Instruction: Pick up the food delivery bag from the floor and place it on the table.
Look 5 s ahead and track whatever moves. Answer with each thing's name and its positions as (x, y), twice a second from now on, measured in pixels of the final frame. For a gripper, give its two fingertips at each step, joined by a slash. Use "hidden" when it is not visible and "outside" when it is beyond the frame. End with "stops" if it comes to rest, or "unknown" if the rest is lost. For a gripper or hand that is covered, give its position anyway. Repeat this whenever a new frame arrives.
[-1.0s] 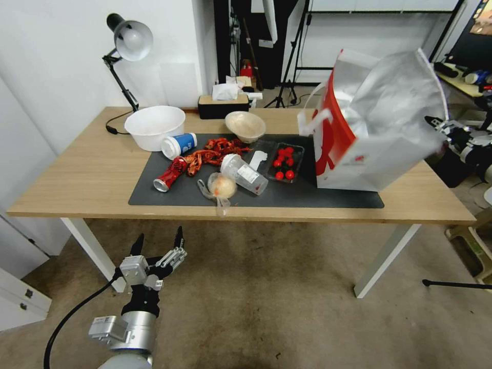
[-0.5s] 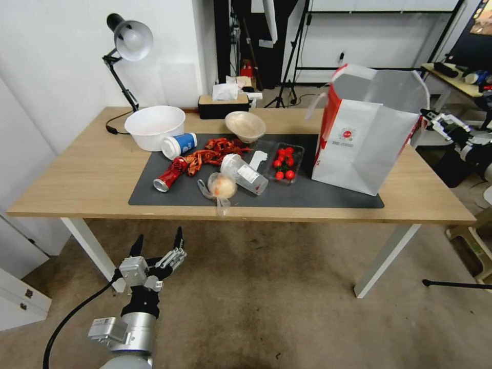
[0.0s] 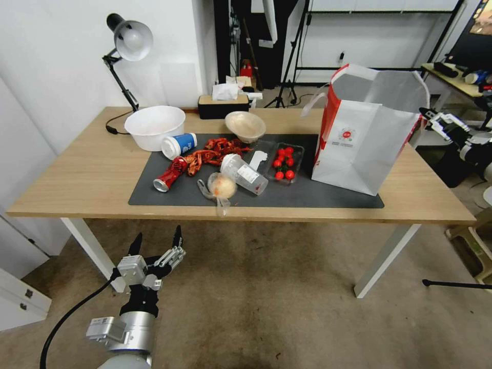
robot's left gripper: (143, 233)/(180, 226) (142, 228)/(179, 221) (143, 218)/(181, 214) (137, 214)/(177, 210) (140, 213)/(181, 211) (146, 215)/(187, 215) (151, 219)/(190, 219) stops
robot's right gripper: (446, 130)/(423, 108) (455, 118)/(422, 105) (466, 91)/(415, 98) (453, 103)/(395, 118) (438, 151)/(379, 163) (429, 202)/(372, 201) (404, 214)/(352, 212) (380, 221)/(332, 221) (373, 223)/(326, 225) stops

